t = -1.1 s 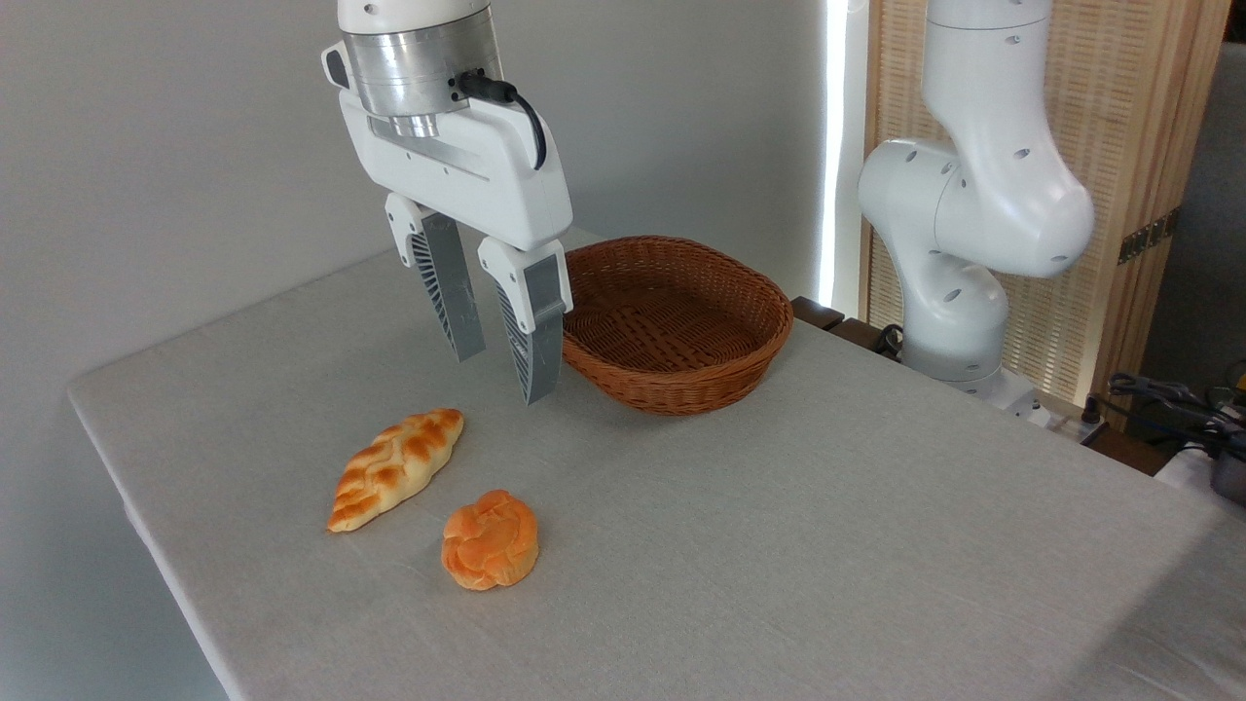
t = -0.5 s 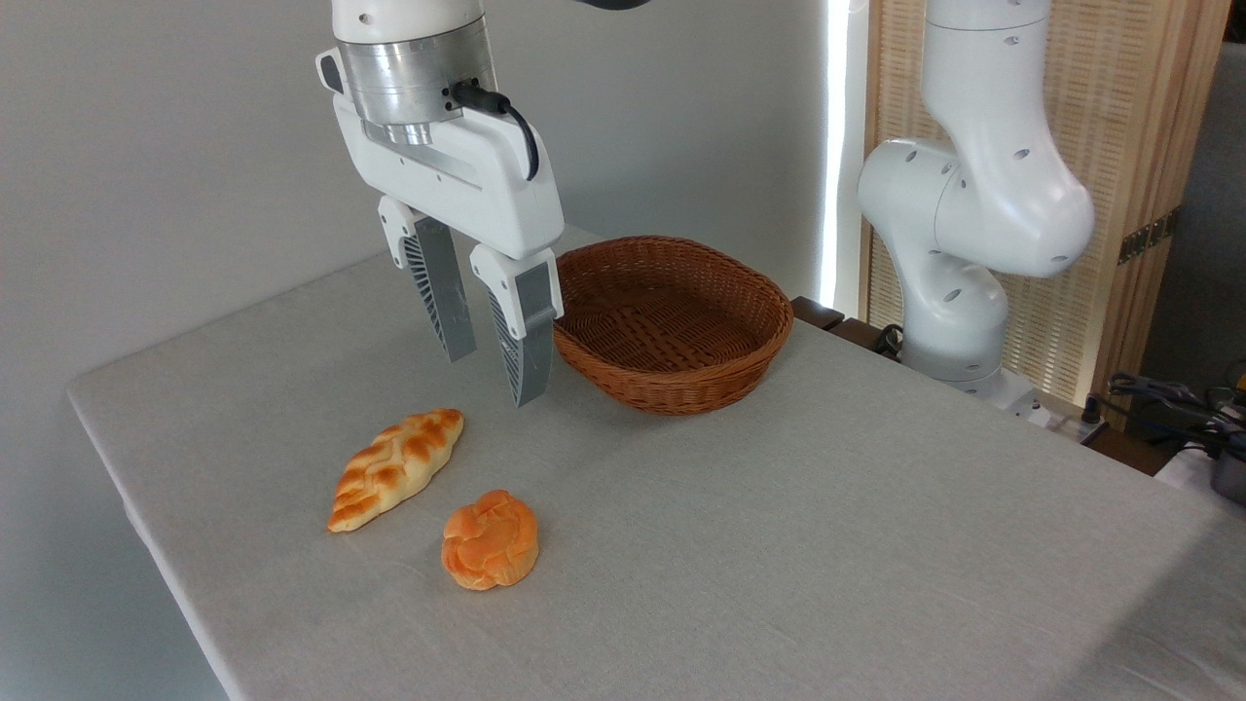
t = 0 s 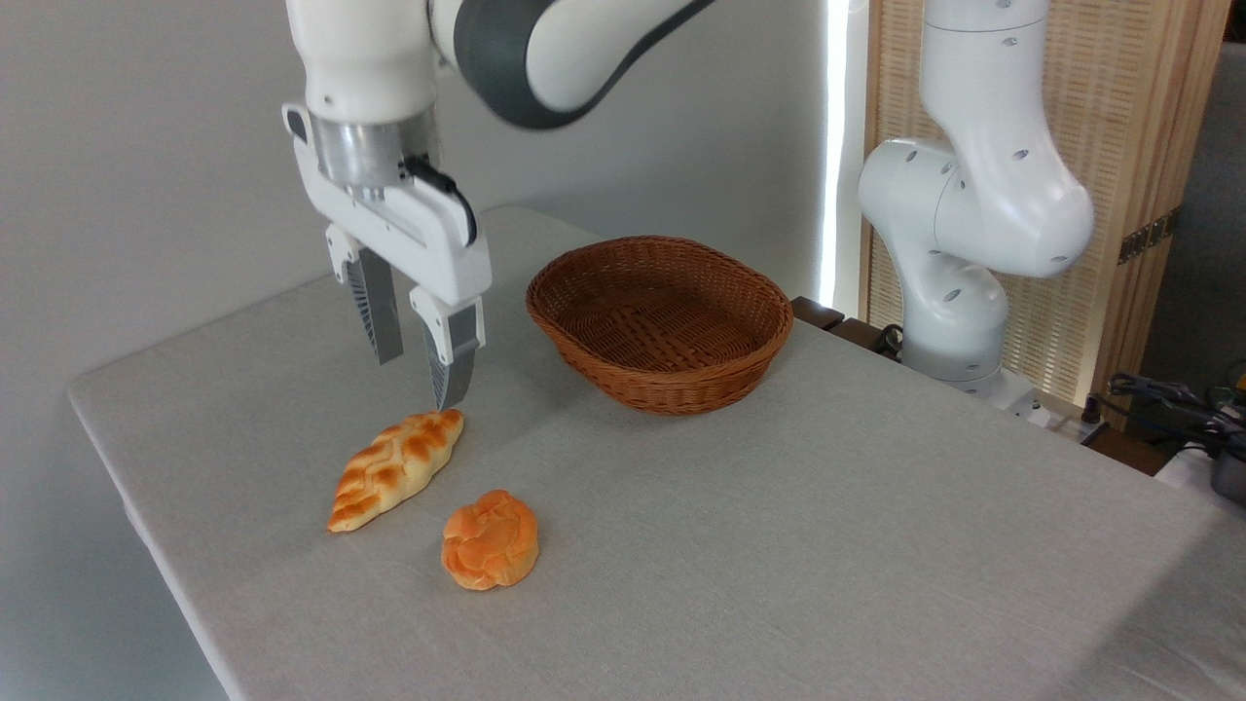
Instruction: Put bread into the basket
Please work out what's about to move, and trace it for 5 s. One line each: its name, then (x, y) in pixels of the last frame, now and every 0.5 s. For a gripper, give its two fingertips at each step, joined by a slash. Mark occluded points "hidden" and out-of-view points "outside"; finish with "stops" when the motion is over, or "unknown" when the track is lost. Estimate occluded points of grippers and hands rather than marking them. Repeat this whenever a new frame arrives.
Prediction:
long braided bread: (395, 467) (395, 467) (396, 468) (396, 469) (395, 454) (425, 388) (568, 249) (630, 264) (638, 301) (642, 319) (642, 319)
white gripper with gray fingers: (391, 356)/(450, 405) (372, 407)/(433, 447) (375, 429)/(429, 463) (386, 442)/(428, 465) (388, 427)/(424, 447) (425, 363)/(449, 378) (567, 229)/(586, 240) (627, 240)/(640, 251) (609, 244)/(626, 262) (533, 247)/(567, 277) (423, 280)/(480, 316)

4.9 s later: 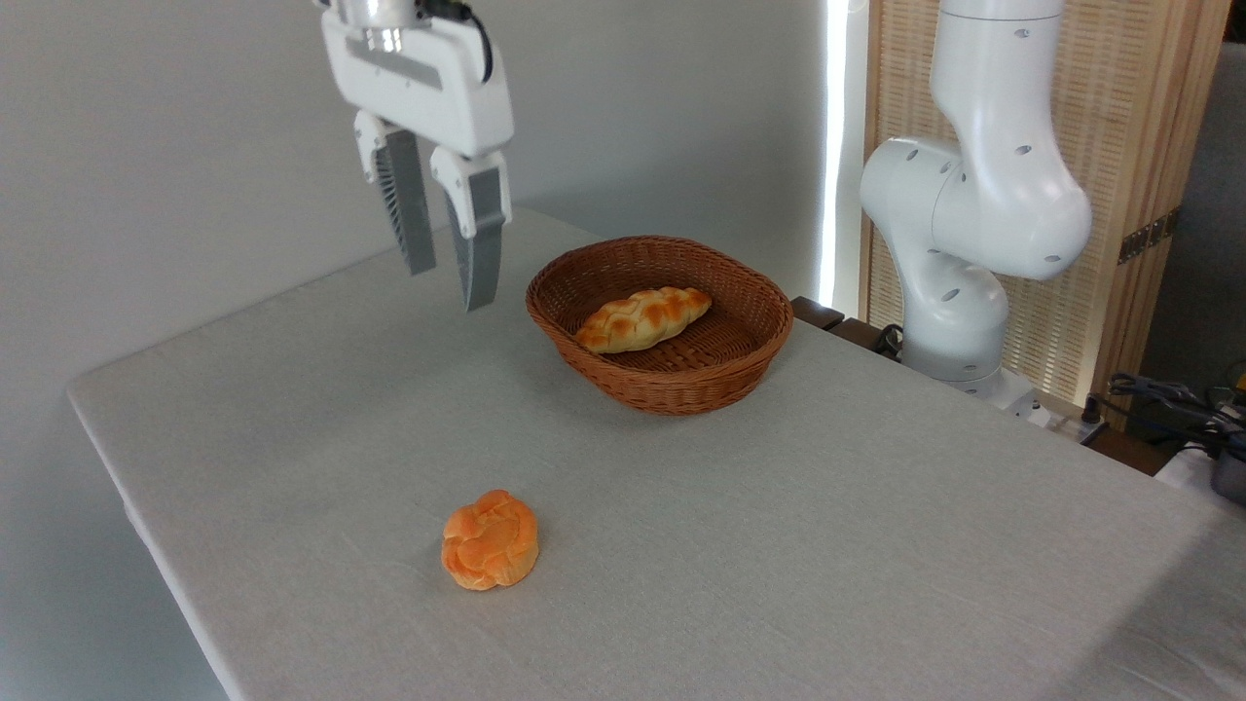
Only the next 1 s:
white gripper with gray fingers: (423, 271)/(479, 306) (423, 319)/(483, 358) (426, 329)/(491, 370)

